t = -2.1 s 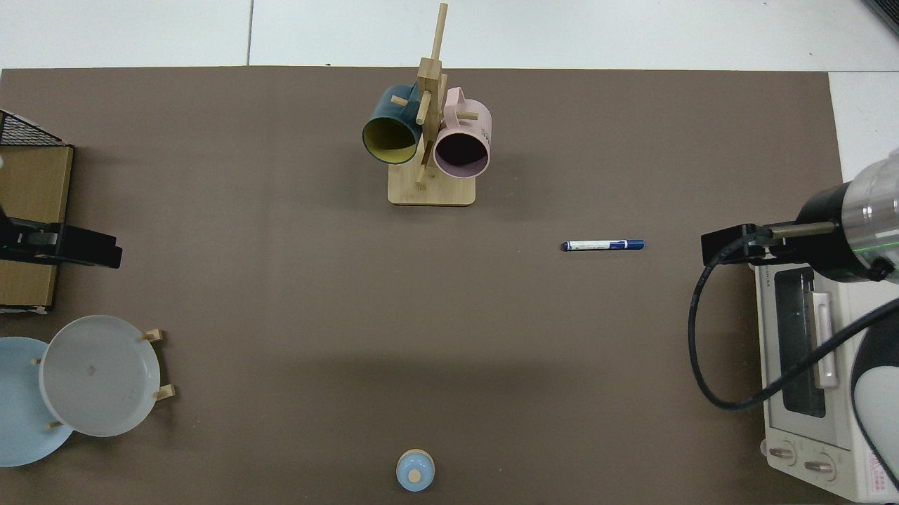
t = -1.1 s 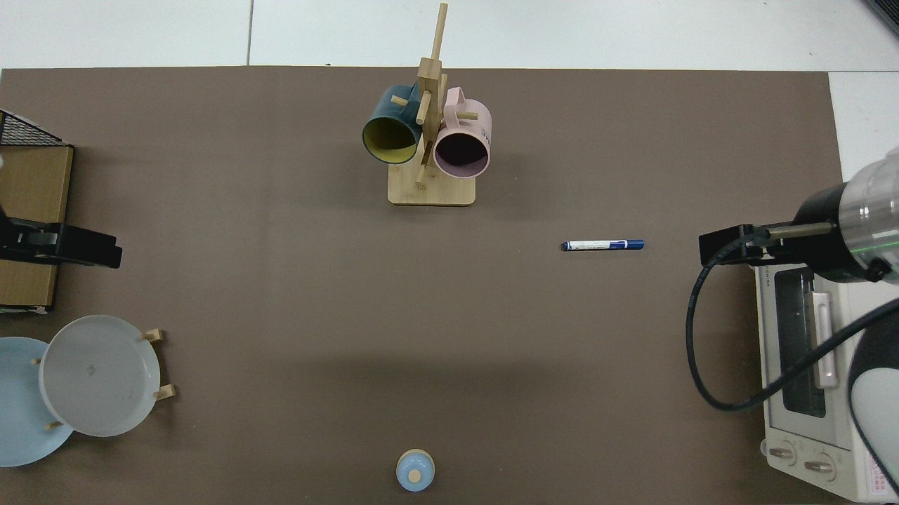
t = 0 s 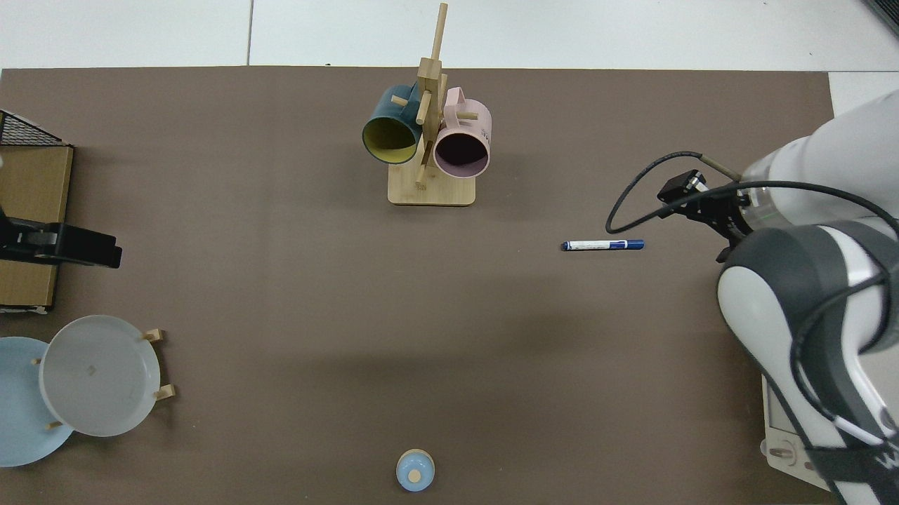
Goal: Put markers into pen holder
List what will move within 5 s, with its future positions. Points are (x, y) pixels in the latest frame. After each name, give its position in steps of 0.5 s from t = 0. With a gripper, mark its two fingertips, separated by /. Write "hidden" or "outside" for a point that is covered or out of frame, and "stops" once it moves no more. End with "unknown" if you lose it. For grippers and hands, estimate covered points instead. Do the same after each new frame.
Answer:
blue and white marker: (603, 245) (603, 245) (603, 245) (603, 245) (603, 245) (603, 245) (603, 244) (609, 248) (607, 270) (522, 337) (472, 330)
left gripper: (121, 258)/(115, 248) (121, 258)/(115, 248) (121, 258)/(115, 248) (121, 258)/(115, 248) (121, 258)/(115, 248) (121, 258)/(115, 248) (120, 258)/(115, 248) (118, 259)/(112, 249) (121, 266)/(119, 254) (136, 283)/(147, 268) (181, 306)/(198, 288)
right gripper: (660, 198)/(671, 215) (637, 202)/(659, 258) (619, 211)/(631, 265) (599, 220)/(611, 269) (609, 219)/(622, 266) (610, 223)/(622, 261) (617, 233)/(621, 247) (624, 236)/(629, 251) (623, 258)/(627, 273) (543, 326)/(546, 341) (492, 319)/(495, 334)

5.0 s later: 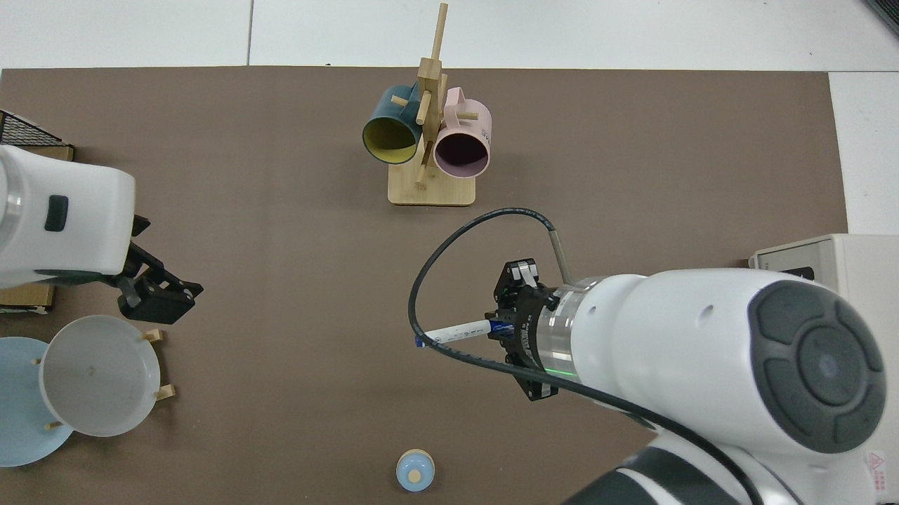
blue and white marker: (471, 330) (419, 325) (419, 325) (419, 325) (418, 323) (417, 320) (417, 318) (411, 304) (383, 283) (296, 266) (195, 244)
left gripper: (183, 307)/(199, 289) (332, 311)/(317, 234) (387, 330)/(375, 261) (409, 336)/(398, 267) (423, 341)/(415, 280) (428, 330)/(423, 300) (428, 321)/(424, 309) (413, 310)/(408, 298) (374, 293)/(368, 280) (288, 276)/(282, 263) (186, 255)/(180, 243)
right gripper: (490, 318)/(493, 334) (437, 314)/(440, 330) (438, 314)/(441, 330) (440, 313)/(442, 328) (441, 310)/(444, 326) (441, 307)/(444, 322) (441, 304)/(444, 320) (458, 290)/(476, 331) (492, 278)/(536, 340) (564, 266)/(592, 299) (643, 246)/(648, 261)

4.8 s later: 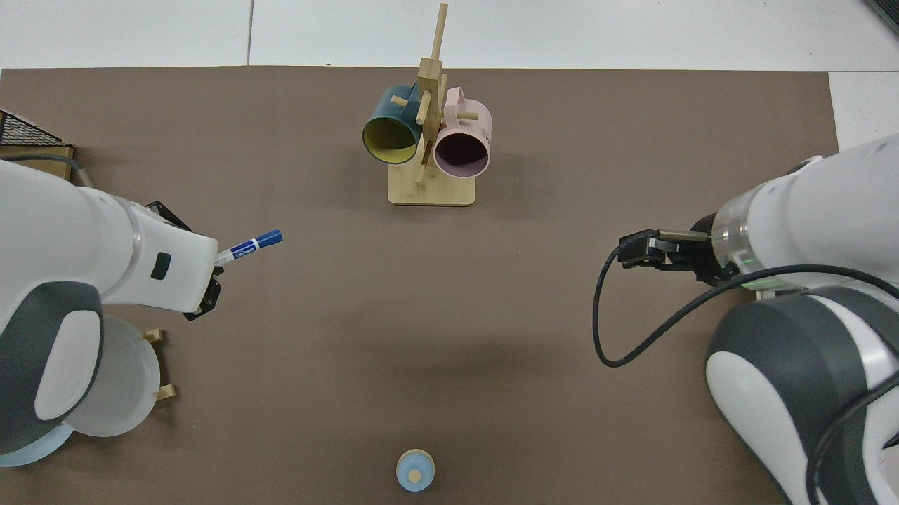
blue and white marker: (232, 254) (141, 230) (35, 221) hidden hidden hidden hidden hidden hidden hidden hidden
left gripper: (225, 264)/(219, 251) (130, 243)/(124, 230) (23, 231)/(18, 218) outside outside outside outside outside outside outside outside
right gripper: (620, 250)/(627, 264) (677, 241)/(680, 258) (685, 232)/(689, 250) stops

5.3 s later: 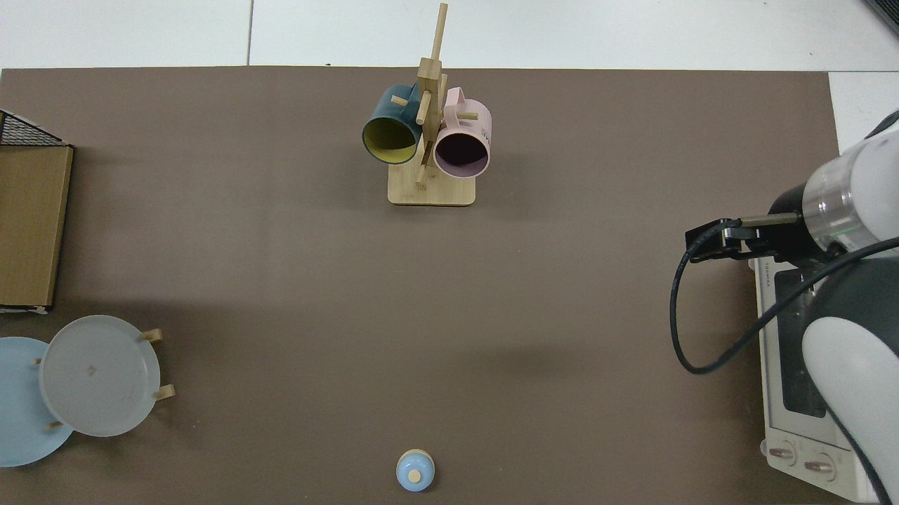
left gripper: outside outside outside outside outside outside outside outside outside (51, 286)/(65, 269) (120, 272)/(128, 258)

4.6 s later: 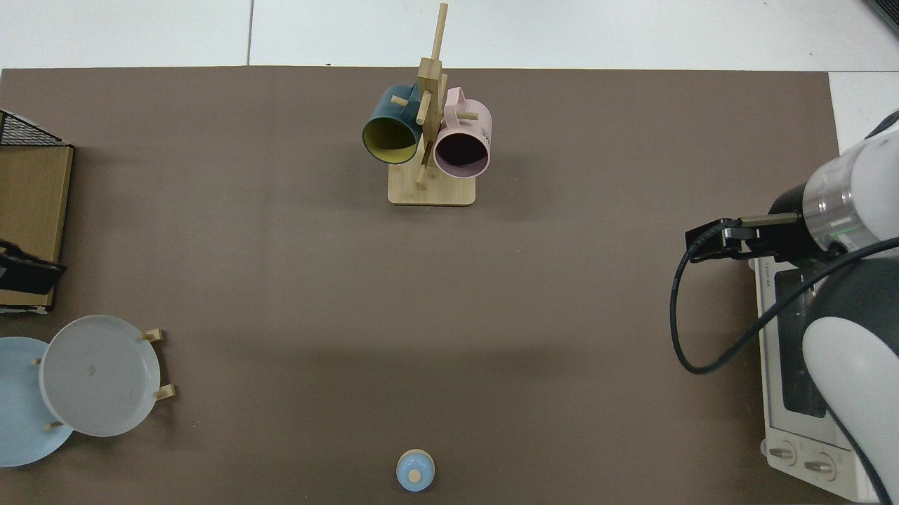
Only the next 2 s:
left gripper: (51, 286)/(65, 269) (140, 268)/(147, 254) (148, 268)/(153, 253) (119, 274)/(125, 259) (115, 272)/(121, 258)

